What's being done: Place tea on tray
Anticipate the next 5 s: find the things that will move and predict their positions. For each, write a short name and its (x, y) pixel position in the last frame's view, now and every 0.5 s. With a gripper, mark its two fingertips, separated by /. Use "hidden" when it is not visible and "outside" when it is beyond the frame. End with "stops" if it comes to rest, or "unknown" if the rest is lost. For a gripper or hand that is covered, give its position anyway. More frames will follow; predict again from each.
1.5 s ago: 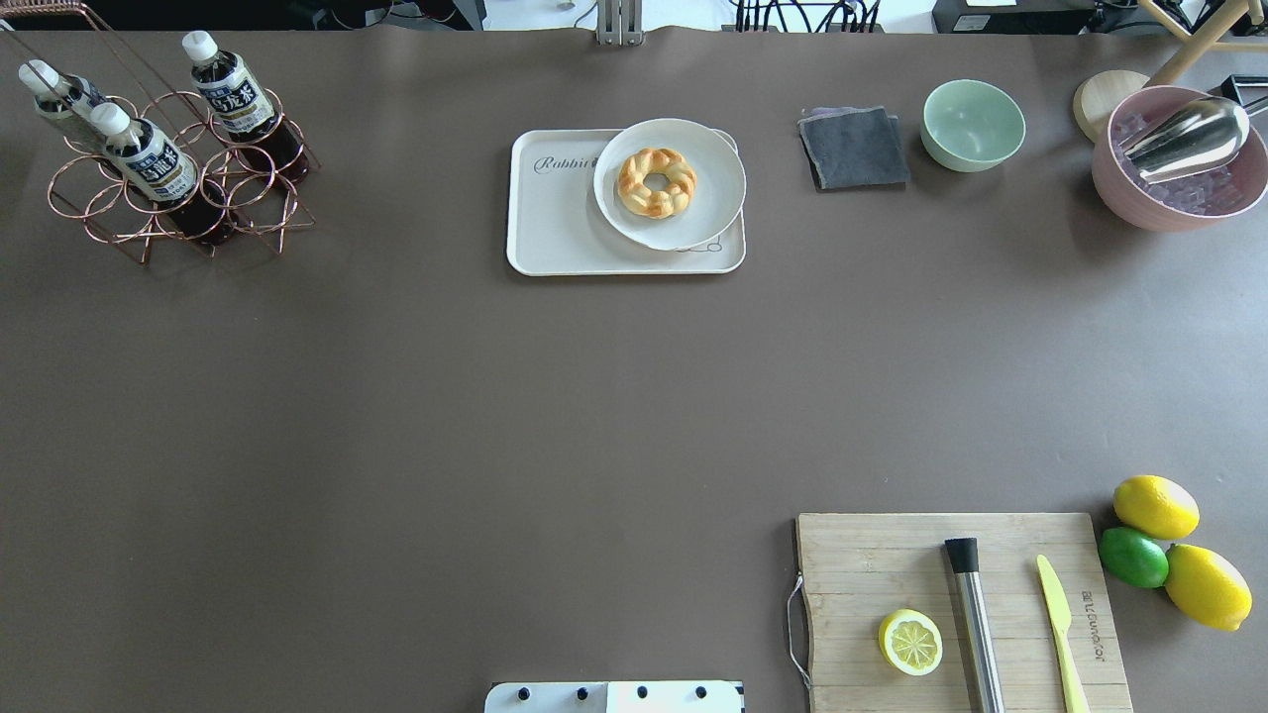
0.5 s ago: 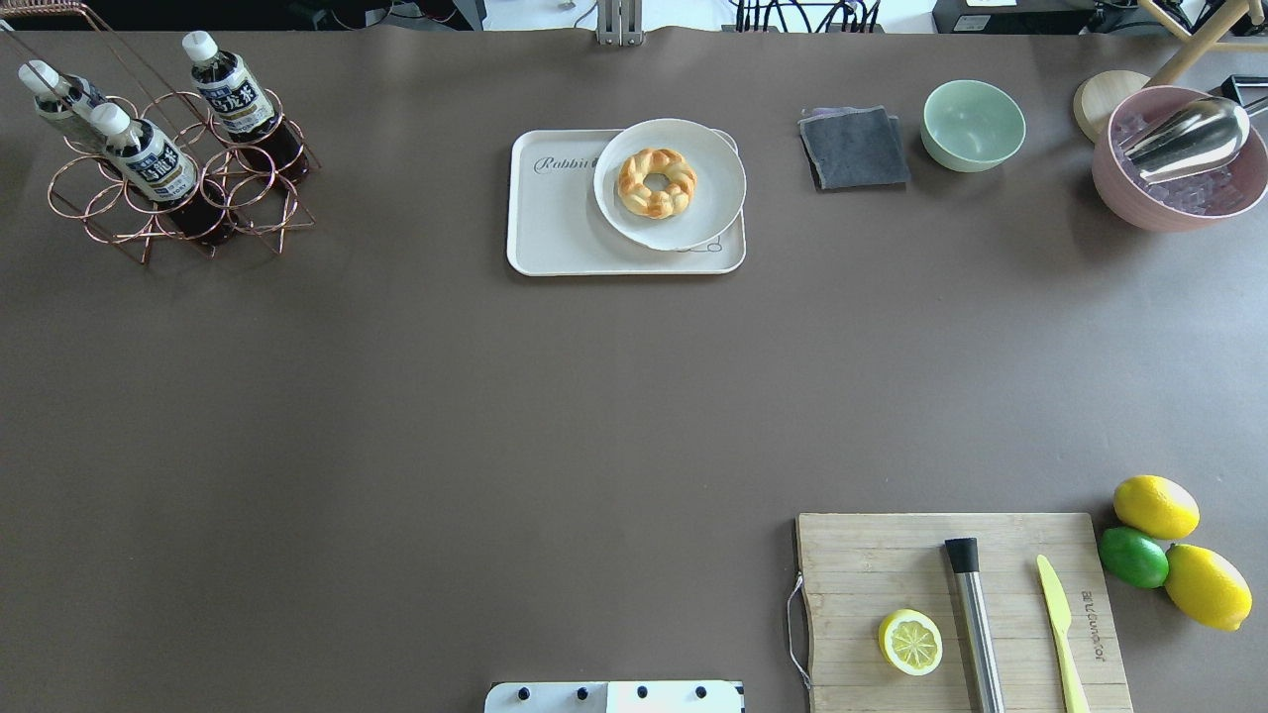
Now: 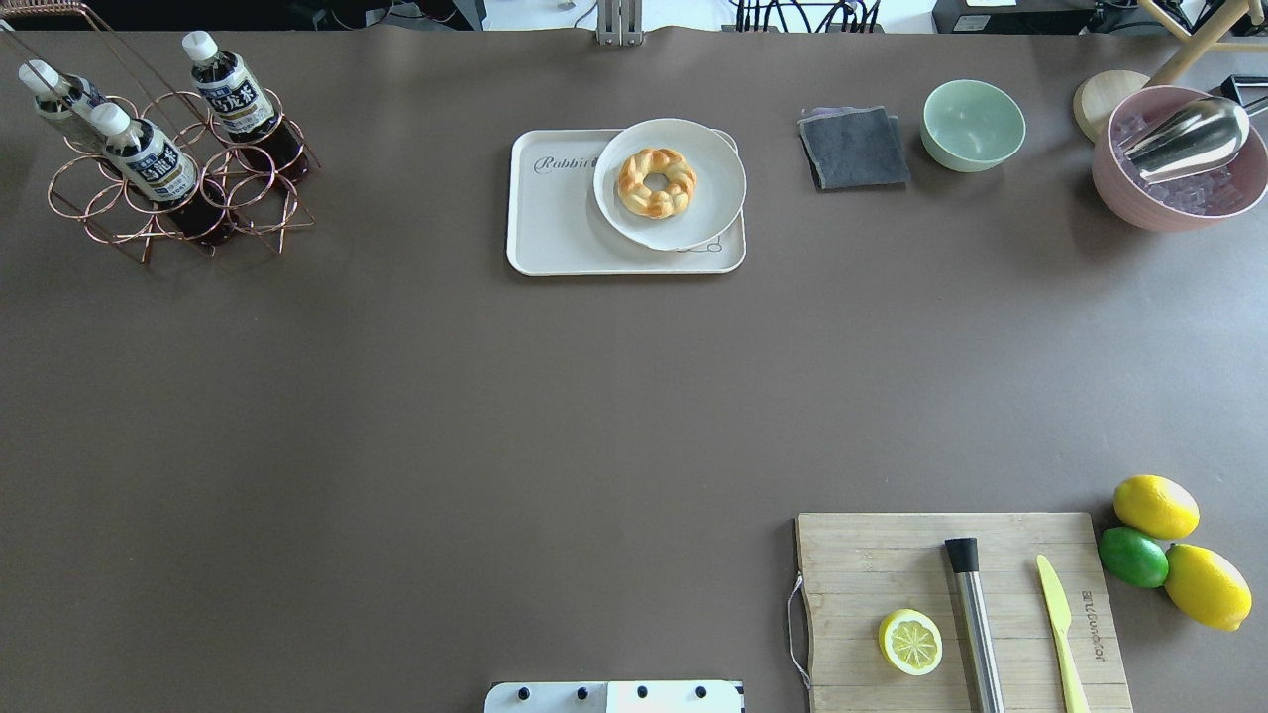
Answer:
robot's left gripper: outside outside outside outside outside outside outside/(31, 227) (7, 161)/(92, 170) (37, 137)/(122, 150) (54, 124)/(137, 138) (72, 119)/(135, 130)

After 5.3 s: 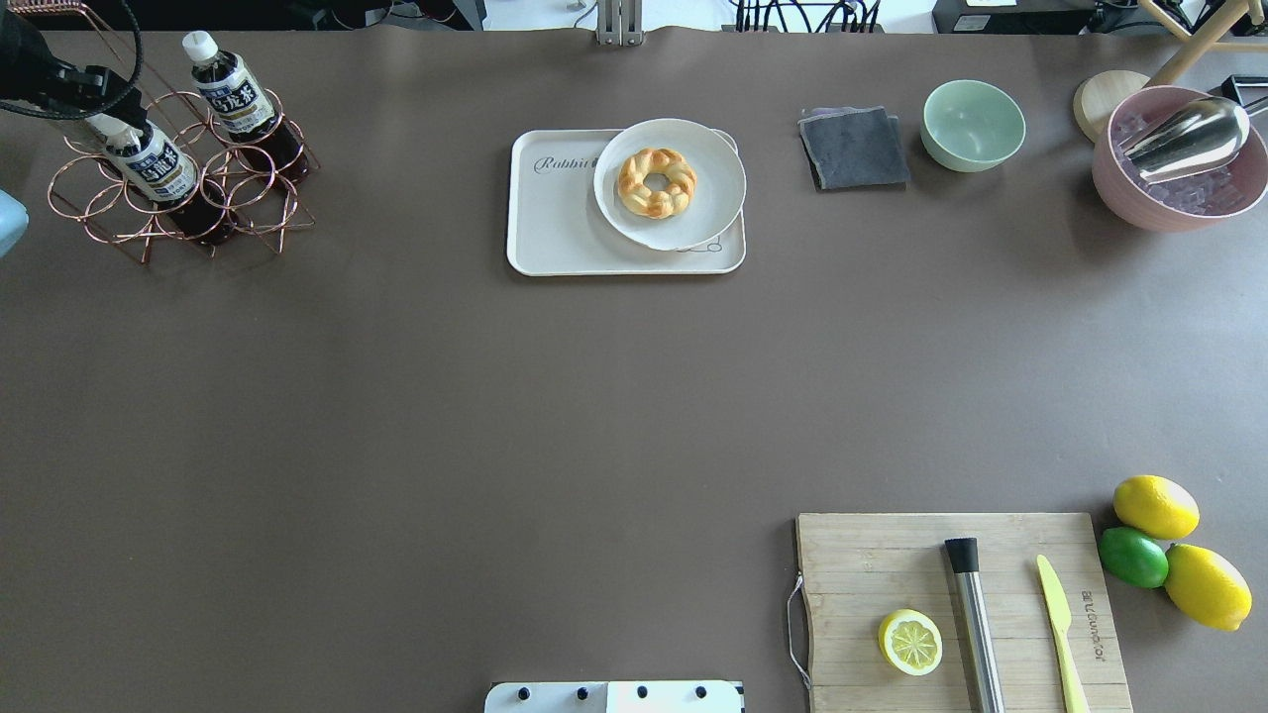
tea bottle with white cap: (166, 178) (166, 178) (166, 178) (165, 177) (156, 171) (123, 148) (74, 123) (100, 162) (244, 246) (433, 328) (543, 368)
robot's left gripper: (78, 109)/(139, 119) (81, 103)/(136, 112) (81, 104)/(136, 113) (81, 109)/(135, 118) (99, 115)/(127, 120) (68, 83)/(97, 87) outside outside (161, 179)/(200, 176) (371, 267)/(410, 262) (501, 327)/(538, 322)

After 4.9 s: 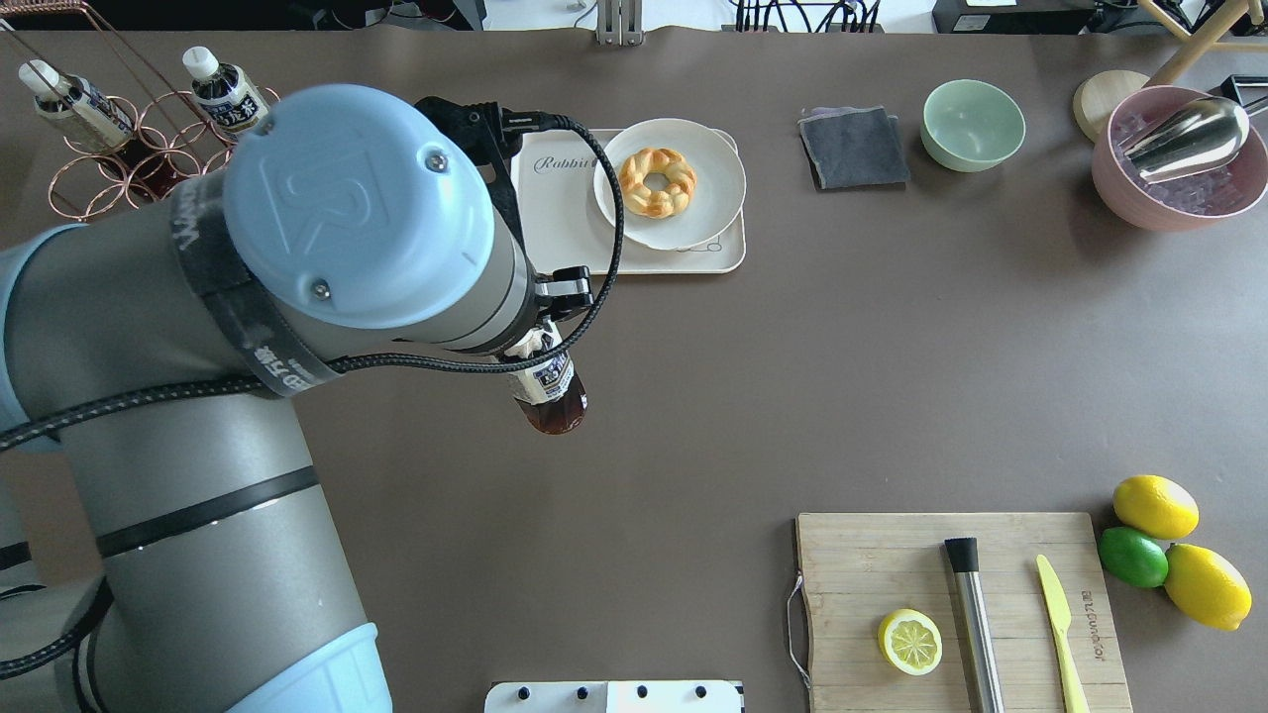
tea bottle with white cap: (543, 368) hidden hidden hidden hidden hidden hidden (626, 424) stops
robot's left gripper: (493, 323)/(530, 317) (557, 349)/(593, 346) (588, 352)/(622, 349) (598, 383)/(631, 381) (592, 389)/(625, 387) (584, 388)/(635, 385) (563, 373)/(662, 367) (500, 314)/(600, 313) (375, 286)/(471, 285) (342, 258)/(436, 254) (288, 228)/(383, 224)
robot's right gripper: outside outside outside outside outside outside outside outside (1223, 205)/outside (1130, 199)/(1208, 202) (1024, 185)/(1105, 192)

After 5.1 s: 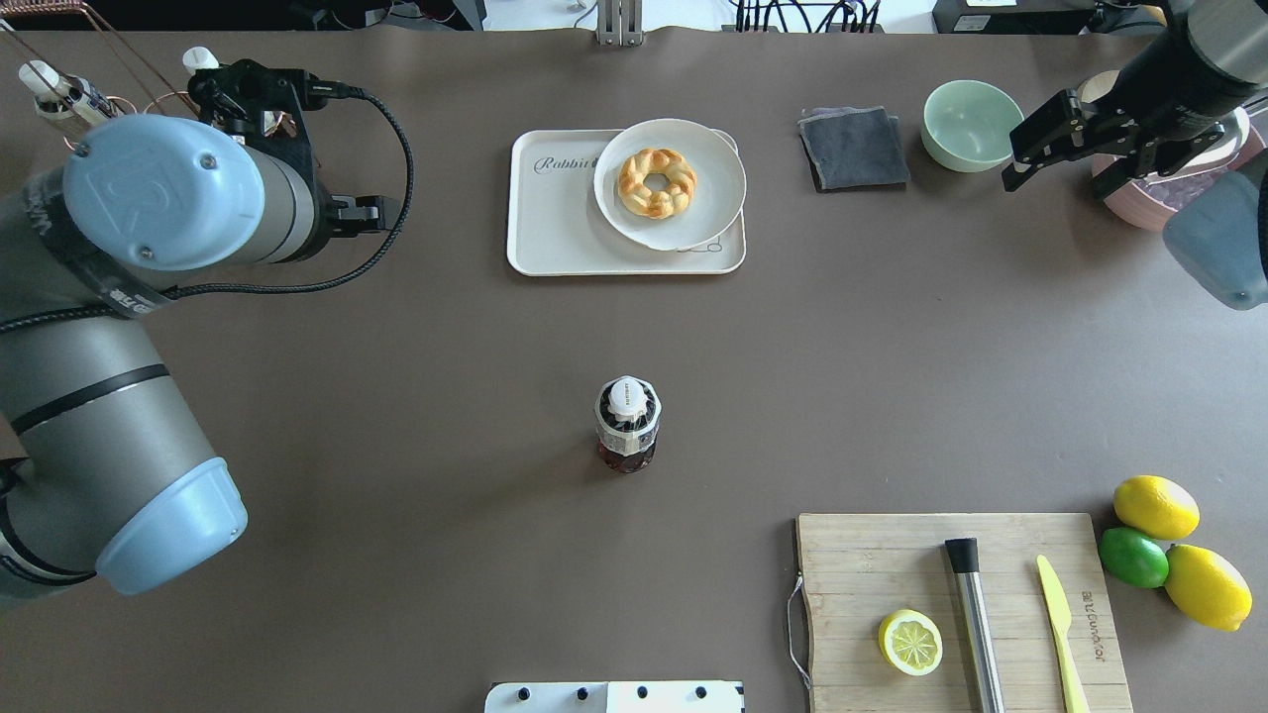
robot's left gripper: (276, 221)/(372, 220) (148, 200)/(247, 207) (1, 207)/(97, 199) outside outside outside outside outside outside outside outside
robot's right gripper: (1007, 186)/(1089, 193) (923, 195)/(1007, 203) (845, 236)/(931, 246) (762, 292)/(853, 309) (666, 328)/(766, 348) (591, 381)/(696, 398) (561, 385)/(662, 397) (578, 385)/(676, 387) (581, 394)/(674, 393) (581, 391)/(666, 391) (599, 387)/(649, 387)

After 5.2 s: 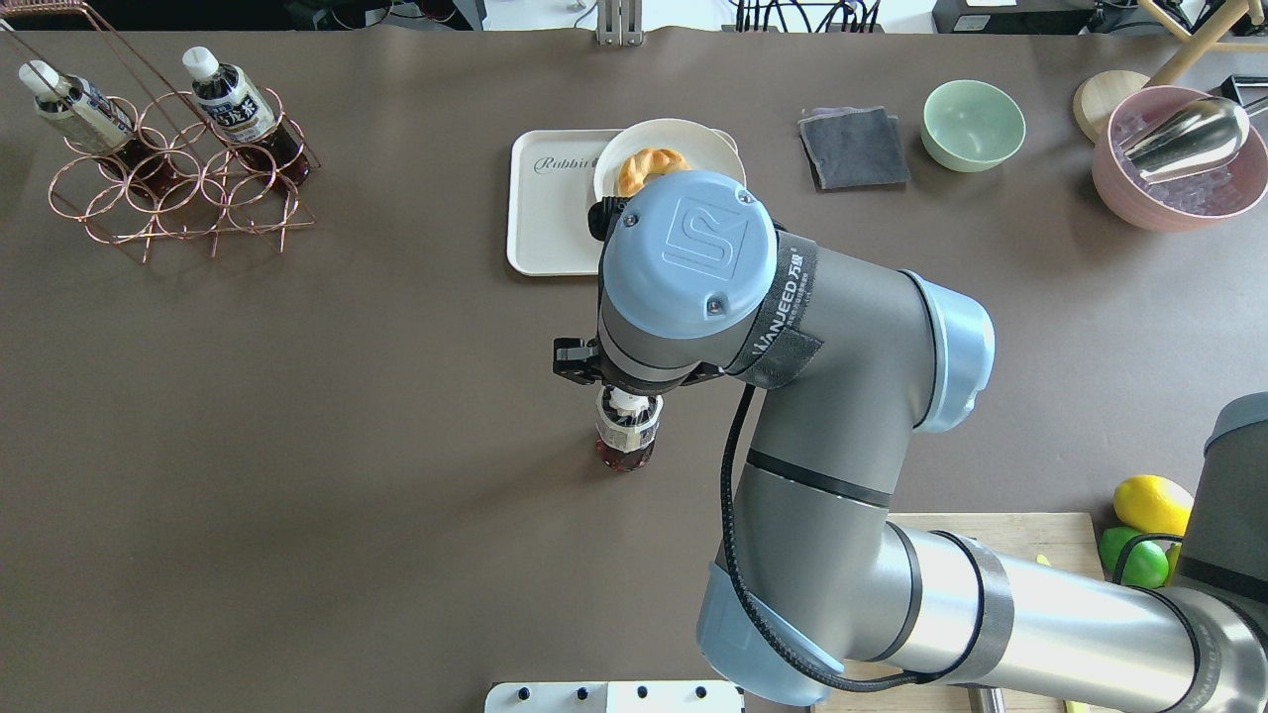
tea bottle with white cap: (626, 420) (606, 346) (588, 281) hidden hidden hidden hidden (537, 155) stops
robot's right gripper: (610, 382)/(642, 382) (600, 322)/(635, 324) (567, 221)/(602, 224) (531, 126)/(562, 128) (521, 85)/(551, 87) (524, 94)/(553, 96) (519, 104)/(547, 106) (500, 100)/(562, 103) (524, 78)/(609, 82) (767, 121)/(858, 109) (1104, 191)/(1202, 166)

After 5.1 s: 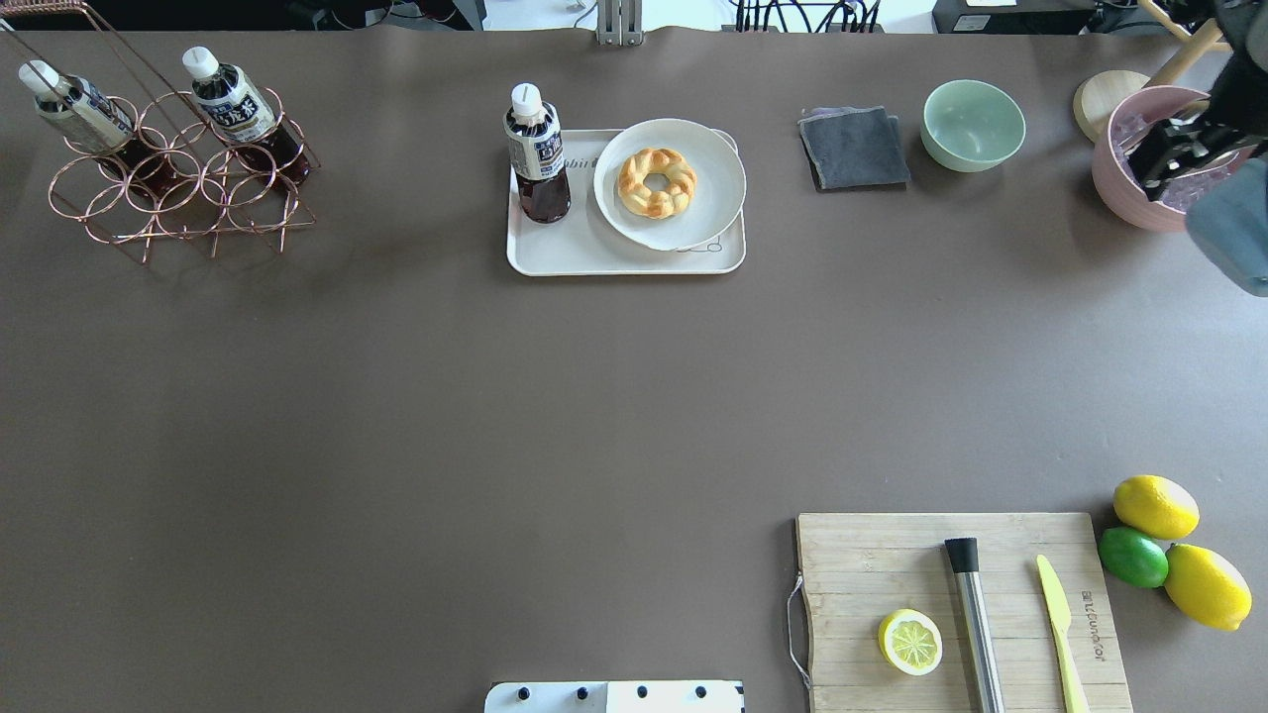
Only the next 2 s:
robot's right gripper: (1153, 196)/(1252, 171) outside outside stops

